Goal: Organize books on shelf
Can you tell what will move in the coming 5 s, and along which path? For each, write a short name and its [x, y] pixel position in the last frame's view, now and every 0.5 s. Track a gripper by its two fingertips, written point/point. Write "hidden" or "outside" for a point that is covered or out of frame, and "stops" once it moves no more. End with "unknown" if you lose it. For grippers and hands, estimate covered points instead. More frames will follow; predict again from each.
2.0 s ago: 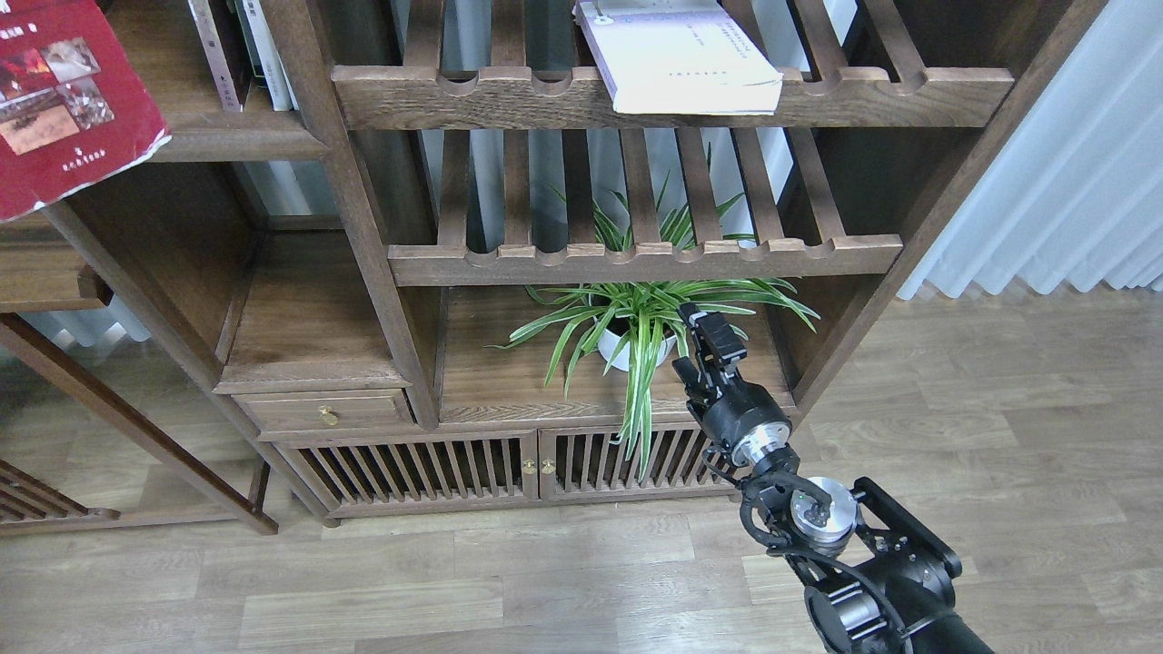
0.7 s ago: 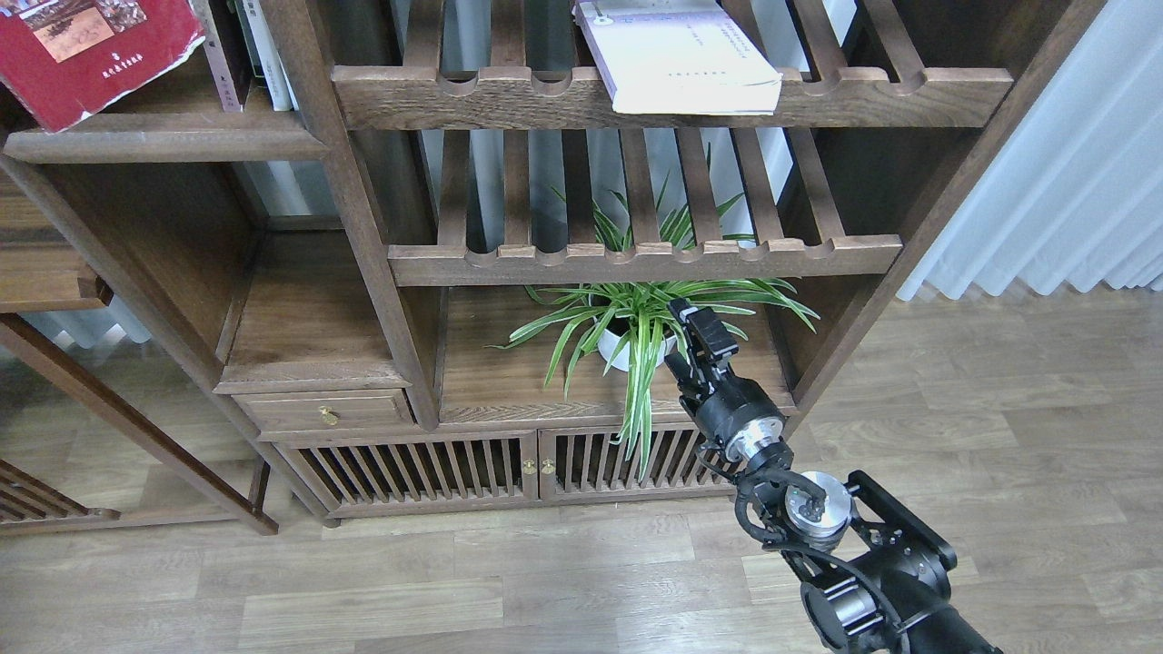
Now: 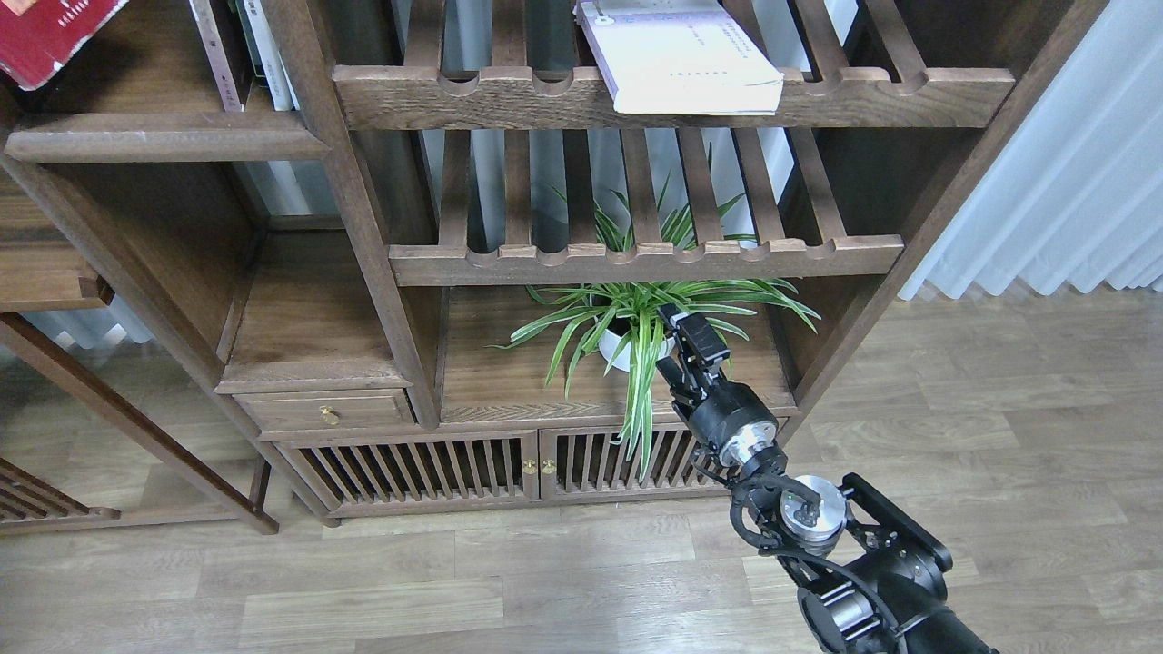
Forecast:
red book: [44, 18] [69, 23] [101, 25] [131, 25] [149, 32] [160, 42] stops
robot's left gripper: outside outside outside outside outside outside outside outside outside outside/[74, 30] [202, 207]/[299, 248]
robot's right gripper: [697, 325]/[634, 351] [697, 327]/[634, 352] [696, 326]/[633, 352] [694, 328]/[631, 354] [696, 329]/[633, 355] [696, 330]/[633, 356] [696, 333]/[633, 359] [697, 341]/[634, 367] [699, 321]/[634, 346] [691, 274]/[621, 301] [701, 193]/[623, 221]

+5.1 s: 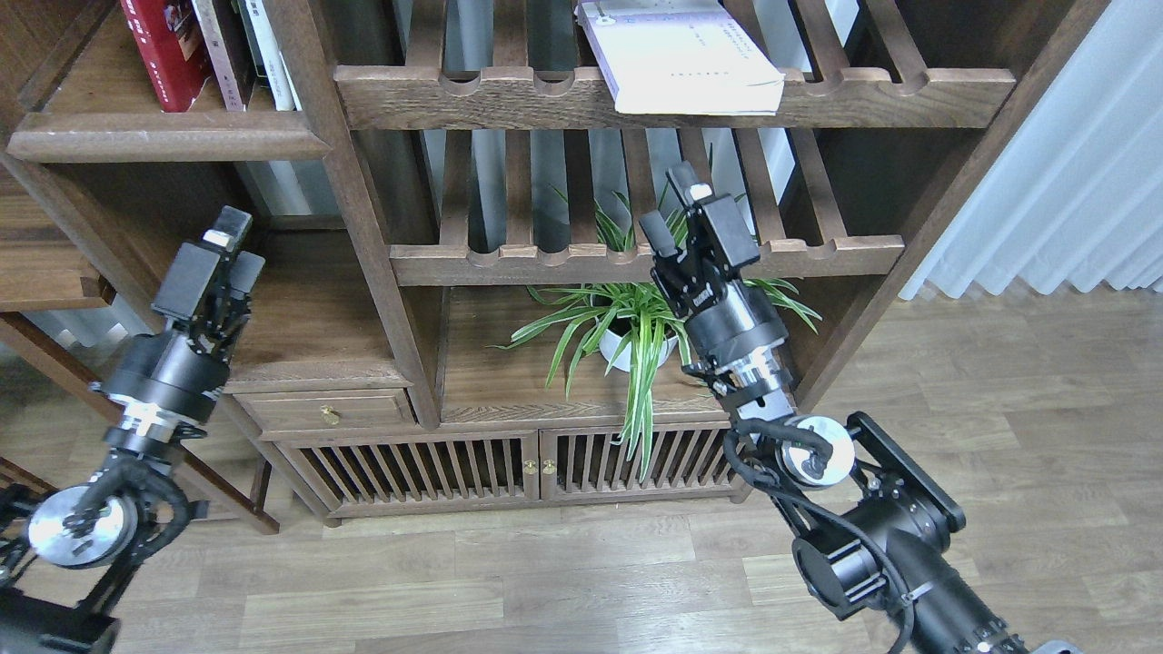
pale lavender book: [676, 49] [676, 49] [676, 49] [676, 49] [677, 49] [681, 44] [681, 39] [655, 86] [637, 150] [604, 209] [572, 268]
robot's left gripper: [221, 214]/[315, 253] [295, 233]/[381, 273] [305, 232]/[390, 275] [302, 239]/[386, 281] [295, 236]/[380, 278] [305, 244]/[389, 285] [308, 228]/[394, 268] [362, 173]/[448, 219] [433, 192]/[508, 257] [454, 216]/[526, 284] [478, 242]/[542, 309]
robot's right gripper: [696, 170]/[616, 200] [715, 97]/[631, 125] [707, 72]/[623, 101] [690, 52]/[627, 73] [687, 63]/[647, 74] [710, 57]/[698, 59] [696, 33]/[691, 34] [688, 120]/[683, 122] [660, 212]/[655, 214] [624, 276]/[620, 279] [592, 314]/[588, 318]

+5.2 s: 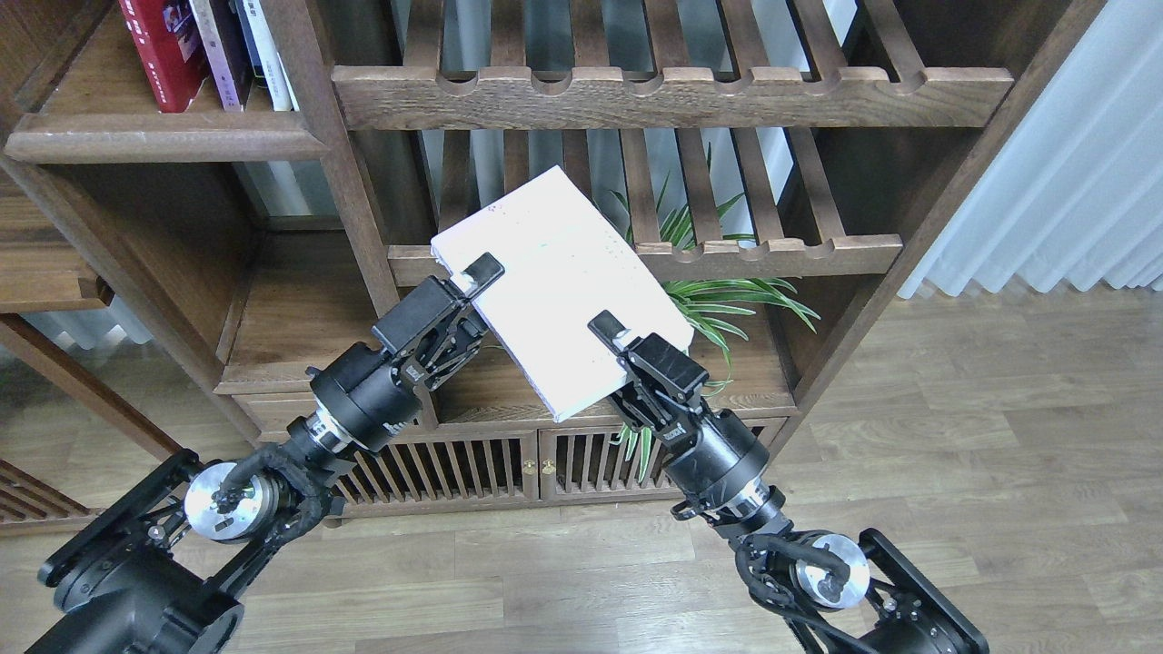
pale lavender book: [560, 291] [556, 294] [548, 299] [539, 304] [538, 307] [537, 305] [534, 308] [531, 316] [528, 323] [463, 316] [317, 282]
robot's left gripper: [485, 250]/[548, 318] [507, 271]/[566, 339] [518, 296]/[568, 354] [519, 296]/[565, 346] [535, 301]/[562, 330] [554, 316]/[559, 320] [555, 317]/[559, 322] [555, 321]/[559, 326] [540, 339]/[544, 344] [463, 333]/[466, 339] [297, 278]/[301, 288]
robot's right gripper: [591, 316]/[586, 320] [583, 322]/[578, 326] [573, 326]/[568, 330] [571, 327]/[566, 331] [569, 329]/[564, 334] [566, 333]/[561, 337] [566, 332]/[554, 343] [591, 319]/[542, 360] [700, 273]/[635, 298] [711, 284]/[646, 306] [697, 309]/[634, 334]

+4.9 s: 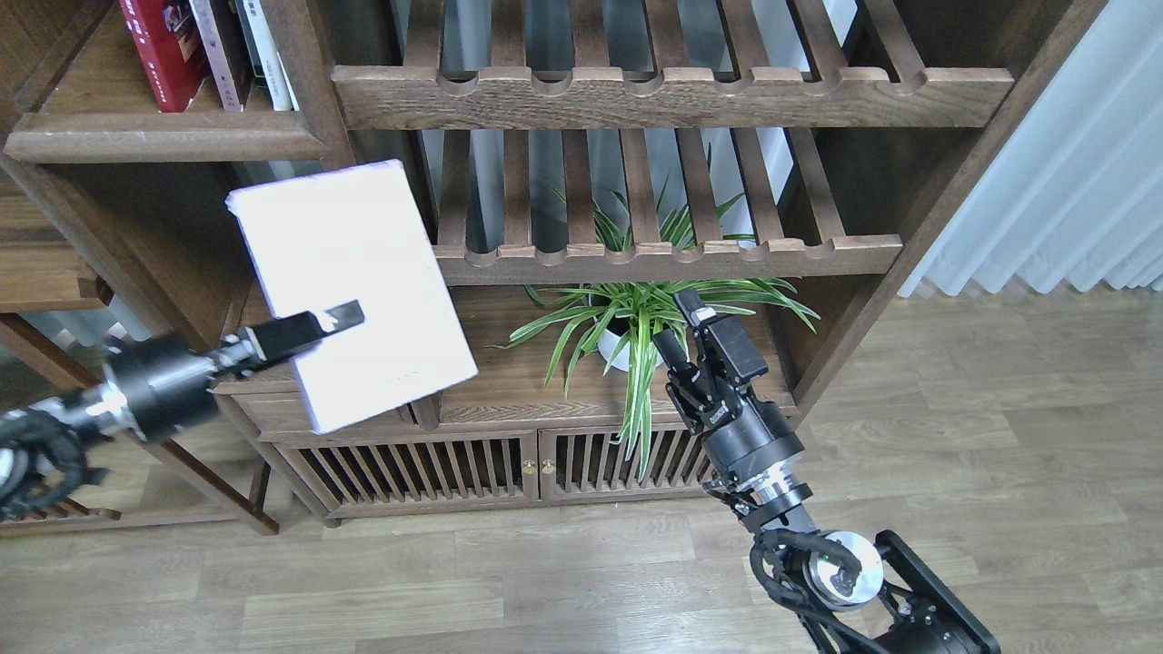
pale lavender book: [351, 294] [185, 233] [60, 151] [22, 77] [22, 41] [11, 25] [25, 18] [31, 12] [29, 9] [55, 29] [66, 33]
robot's left gripper: [338, 293]/[342, 302] [173, 241]/[178, 253] [32, 139]/[39, 155] outside outside outside outside outside outside outside outside
robot's right gripper: [698, 306]/[635, 332] [695, 308]/[632, 334] [692, 306]/[629, 333] [681, 304]/[618, 333] [675, 306]/[613, 336] stops

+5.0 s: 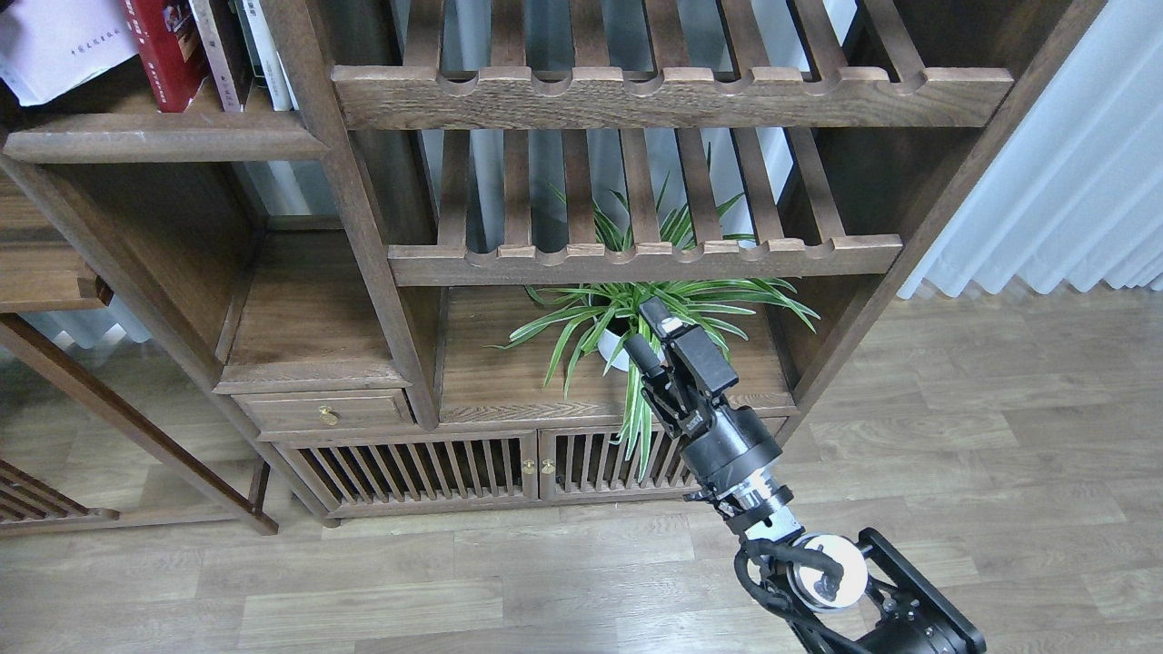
pale lavender book: [65, 33] [87, 36] [87, 37] [87, 40] [87, 40] [95, 51] [97, 51] [98, 51] [102, 52] [110, 52] [120, 53]
robot's left gripper: outside outside outside outside outside/[90, 1] outside/[96, 24] outside/[120, 18] outside outside outside outside

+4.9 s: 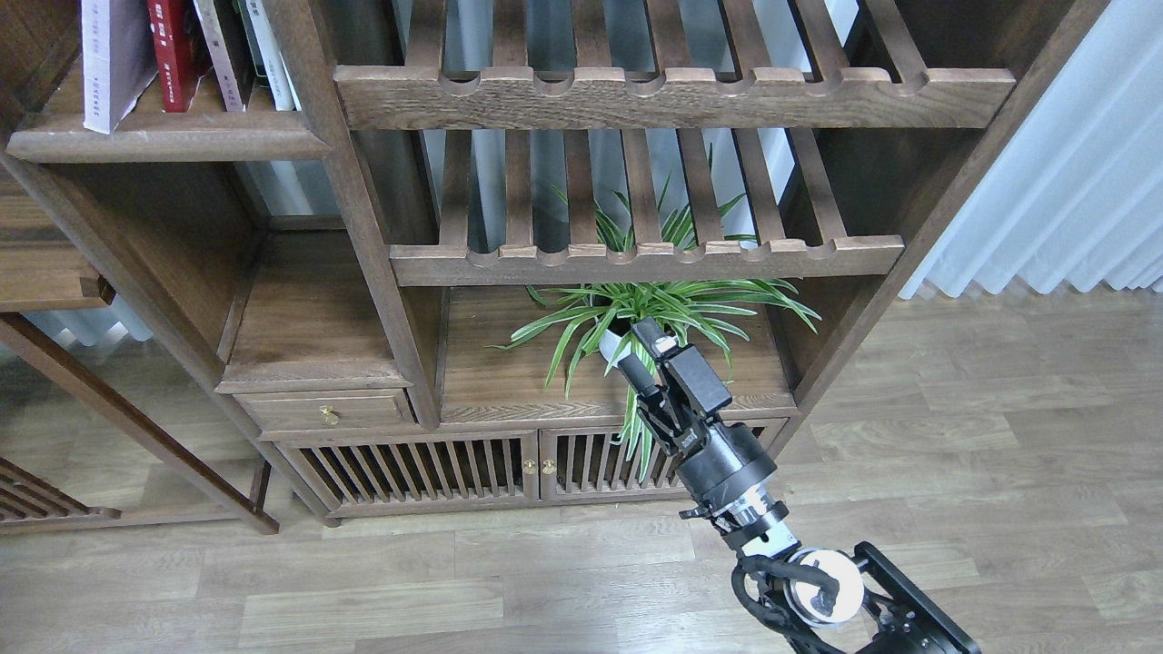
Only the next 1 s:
robot's left gripper: outside outside/[292, 91] [359, 175]/[427, 260]
robot's right gripper: [663, 321]/[598, 358] [650, 290]/[578, 334] [648, 279]/[574, 325]

